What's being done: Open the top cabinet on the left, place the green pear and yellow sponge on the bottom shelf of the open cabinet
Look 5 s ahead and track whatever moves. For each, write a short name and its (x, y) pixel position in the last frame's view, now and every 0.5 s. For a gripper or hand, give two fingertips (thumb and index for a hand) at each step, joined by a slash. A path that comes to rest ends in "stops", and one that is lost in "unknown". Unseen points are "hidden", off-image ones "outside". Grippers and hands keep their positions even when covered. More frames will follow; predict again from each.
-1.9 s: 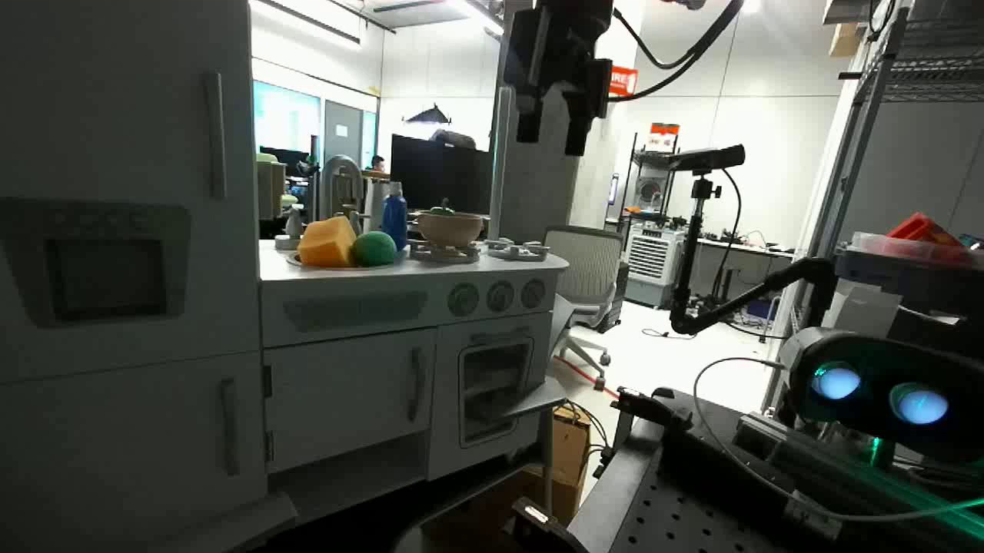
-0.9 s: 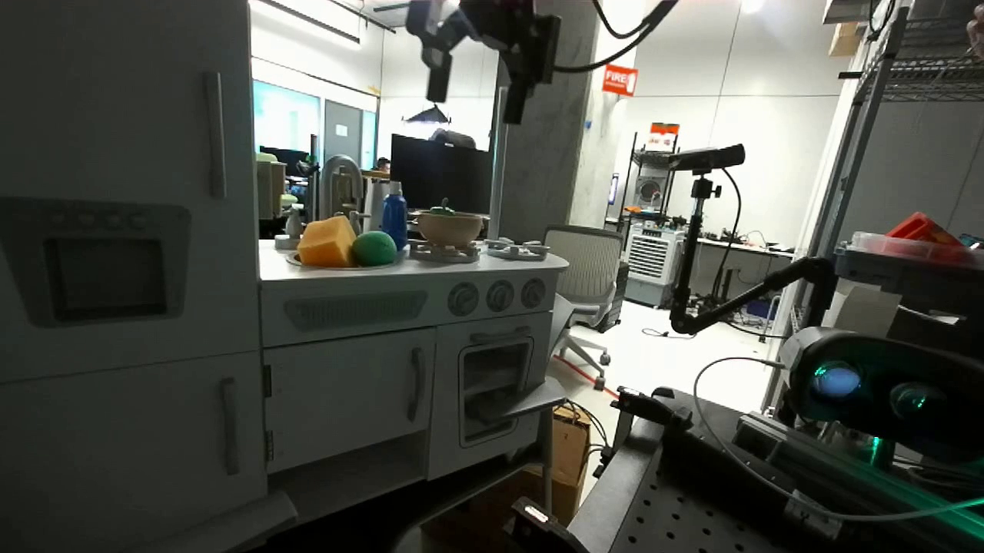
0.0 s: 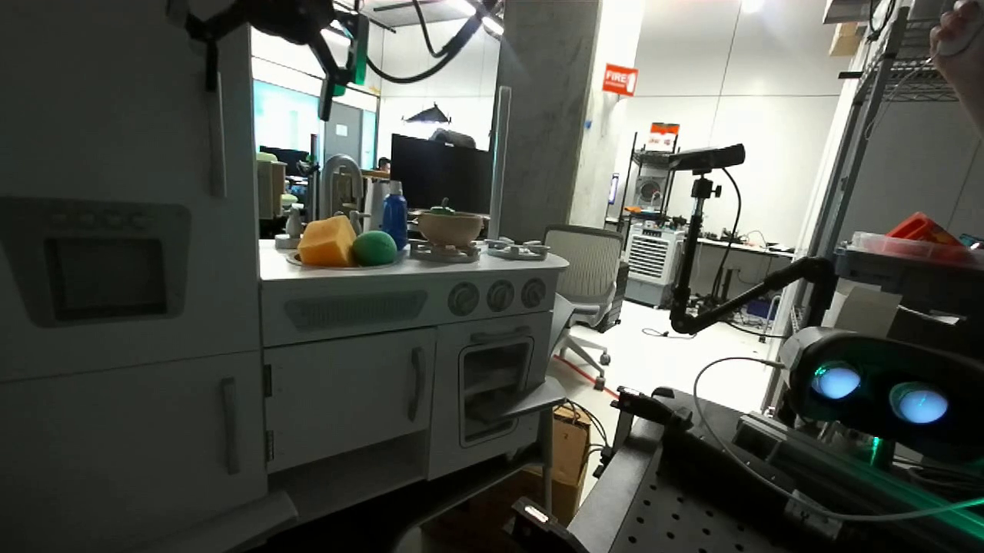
white cabinet door with dispenser panel: (123, 181) (123, 181) (123, 181) (123, 181) (123, 181) (123, 181) (122, 182) (117, 186) (105, 190) (73, 199) hidden
human hand: (972, 5)/(947, 15) (970, 12)/(944, 26) (969, 14)/(942, 28) (972, 12)/(948, 24) (976, 10)/(953, 21) (980, 9)/(960, 18) (982, 17)/(969, 27) (982, 33)/(977, 43) outside outside outside
gripper: (320, 120)/(219, 95) (286, 109)/(181, 90) (270, 127)/(167, 113) (260, 128)/(157, 114) (247, 135)/(182, 127) (227, 136)/(211, 134) (226, 135)/(209, 133) (216, 134)/(198, 132) (189, 130)/(169, 128) (137, 124)/(114, 121) outside

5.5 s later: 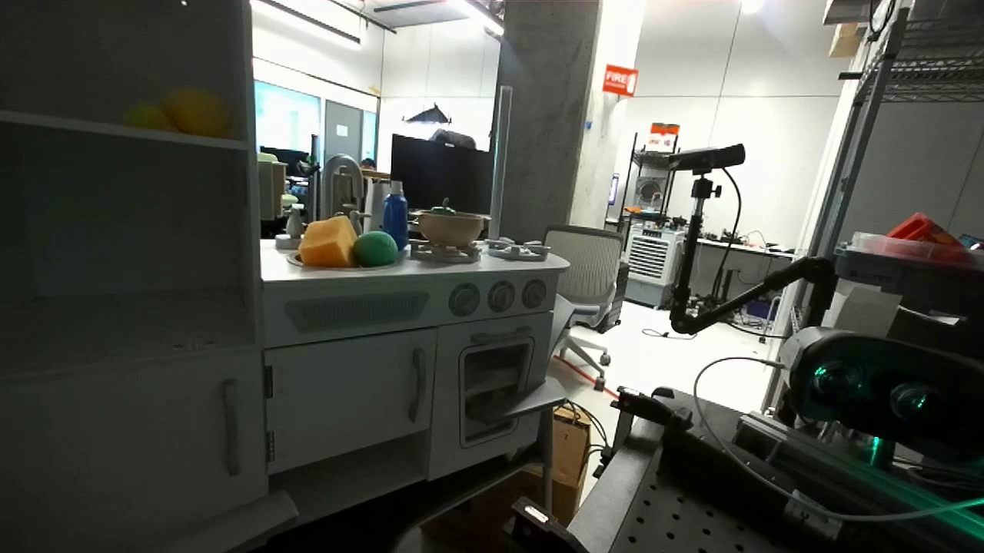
green pear: (374, 250) (374, 250) (374, 250) (374, 250) (374, 250) (374, 250) (373, 251) (371, 252) (371, 250) (369, 234) (365, 217)
white VR controller: hidden hidden hidden (978, 39) (962, 59) (946, 78) (935, 93) (937, 93) (947, 80) (967, 55) (978, 43)
human hand: outside outside outside (980, 23)/(966, 25) (970, 44)/(948, 43) (959, 66)/(929, 62) (952, 82)/(916, 77) (953, 82)/(917, 80) (963, 69)/(928, 67) (979, 43)/(953, 44) (981, 31)/(964, 38)
gripper: outside (192, 1)/outside (419, 88)/(332, 100) (466, 147)/(408, 159) (452, 190)/(403, 200) (415, 220)/(372, 228) (393, 239)/(354, 250) (379, 246)/(349, 257) (374, 251)/(363, 255) (369, 232)/(362, 235) (362, 213)/(354, 215)

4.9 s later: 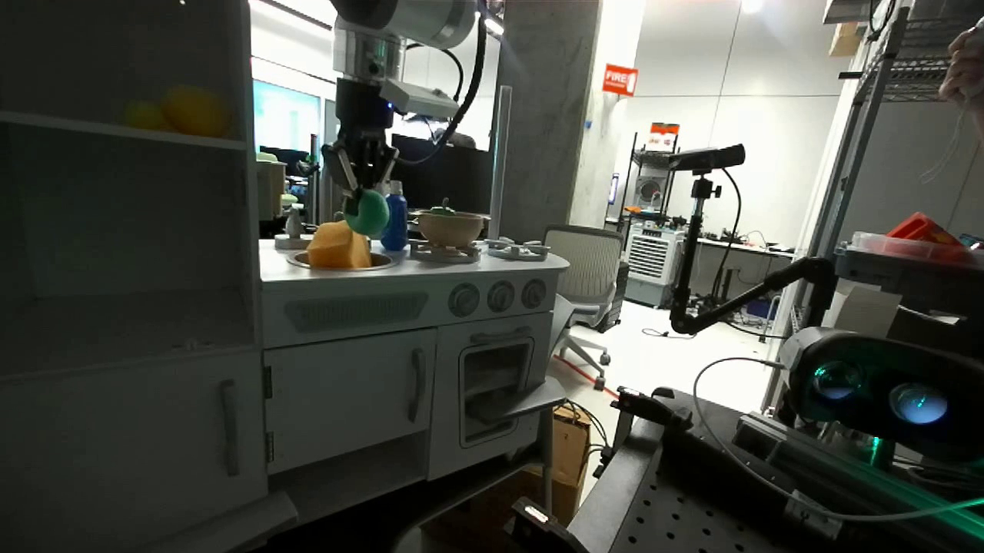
green pear: (366, 212) (362, 229) (310, 233) (213, 234) (178, 232) hidden hidden hidden hidden hidden (128, 307)
white VR controller: (978, 43) hidden hidden hidden (975, 106) (968, 119) (951, 122) (944, 119) (944, 126) hidden (972, 34)
human hand: (981, 31)/(964, 38) outside outside (982, 63)/(972, 71) (982, 80)/(970, 90) (982, 88)/(967, 99) (978, 79)/(959, 90) (970, 82)/(944, 84) (966, 95)/(938, 95) outside (978, 15)/(956, 25)
gripper: (365, 212)/(357, 214) (358, 232)/(350, 235) (308, 235)/(296, 239) (203, 227)/(182, 229) (154, 221)/(132, 224) (76, 280)/(50, 287) (135, 299)/(114, 306) (143, 251)/(124, 255) (143, 246)/(90, 257) (138, 234)/(40, 252) (119, 246)/(18, 279)

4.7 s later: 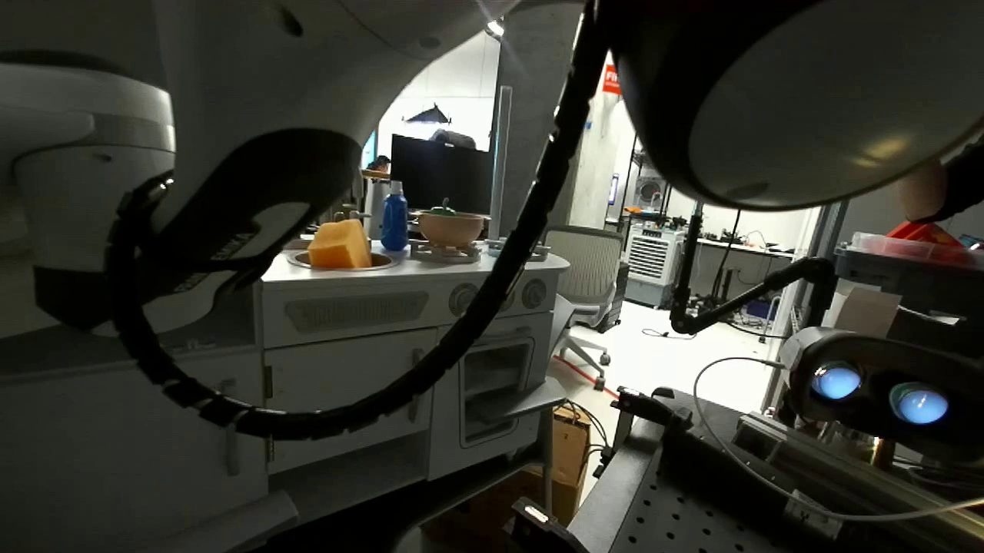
white VR controller: hidden (972, 33) (981, 26) hidden hidden hidden (952, 61) (944, 70) (934, 84) stops
human hand: outside (978, 15)/(957, 24) (982, 11)/(969, 18) outside outside outside (971, 52)/(935, 45) (964, 61)/(927, 56) (955, 76)/(918, 72) (949, 86)/(914, 83) (952, 82)/(914, 86)
gripper: (128, 236)/(28, 256) (114, 237)/(12, 274) (110, 215)/(5, 261) (241, 191)/(183, 229) (357, 165)/(340, 187) (414, 128)/(393, 141) (434, 164)/(399, 175) (428, 212)/(380, 216) (391, 218)/(333, 214) (383, 235)/(326, 231) (373, 235)/(317, 230)

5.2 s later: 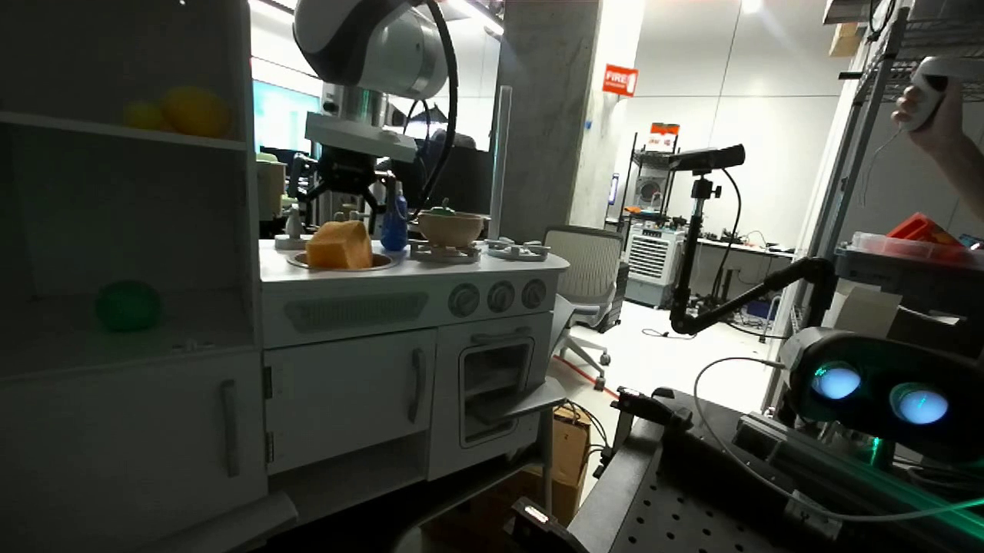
yellow sponge: (338, 247) (336, 247) (334, 248) (334, 247) (336, 243) (340, 228) (348, 194) (341, 207) (267, 232) (175, 239) (106, 246)
white VR controller: (935, 84) (932, 92) (932, 95) (937, 89) (951, 65) (961, 49) hidden hidden hidden (978, 76) (974, 102)
human hand: (955, 78)/(913, 88) (953, 85)/(913, 88) (952, 89)/(909, 96) (956, 84)/(915, 87) (970, 58)/(933, 56) (979, 41)/(946, 35) outside outside (982, 53)/(973, 61) (982, 58)/(969, 68) (982, 81)/(969, 88)
gripper: (371, 233)/(314, 227) (360, 237)/(302, 231) (360, 248)/(301, 244) (354, 254)/(322, 253) (345, 254)/(336, 254) (341, 213)/(334, 213) (343, 178)/(337, 178) (358, 198)/(353, 199) (260, 224)/(251, 227) (176, 207)/(163, 210) (79, 248)/(64, 253)

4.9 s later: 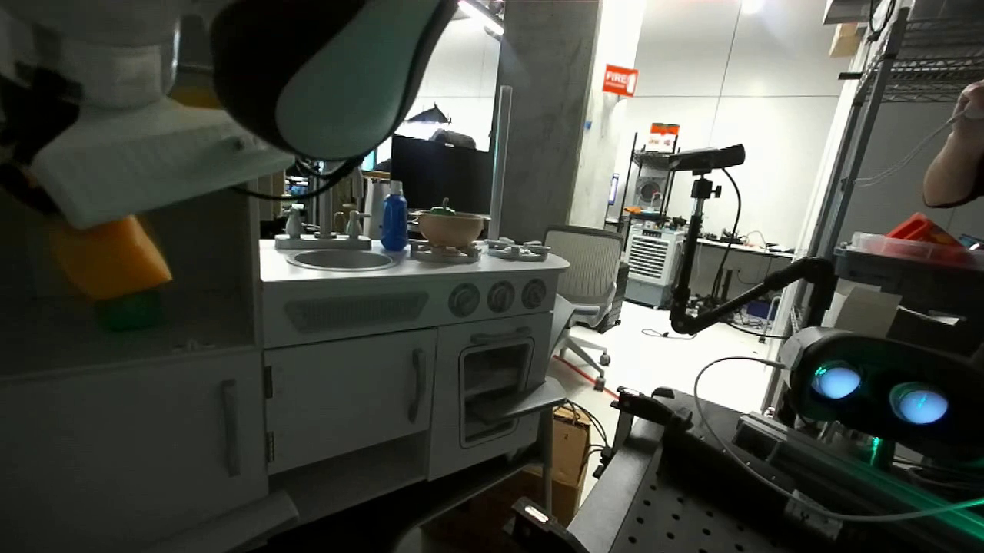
yellow sponge: (106, 246) hidden hidden hidden hidden (128, 303) stops
white VR controller: (978, 103) (965, 100) (953, 115) (942, 122) (945, 126) (954, 110) (966, 72) (976, 37) hidden hidden hidden
human hand: (982, 84)/(972, 91) (982, 70)/(962, 81) (973, 83)/(952, 85) (965, 89)/(943, 89) (967, 97)/(944, 96) (971, 85)/(951, 86) (977, 51)/(962, 54) (982, 18)/(972, 23) outside outside outside
gripper: (105, 214)/(90, 219) (68, 301)/(53, 308) (131, 243)/(119, 247) (161, 254)/(150, 258) (154, 252)/(120, 265) (128, 227)/(37, 255) (112, 234)/(15, 275) (97, 223)/outside (139, 199)/(43, 250) (238, 165)/(164, 197) (414, 175)/(384, 176)

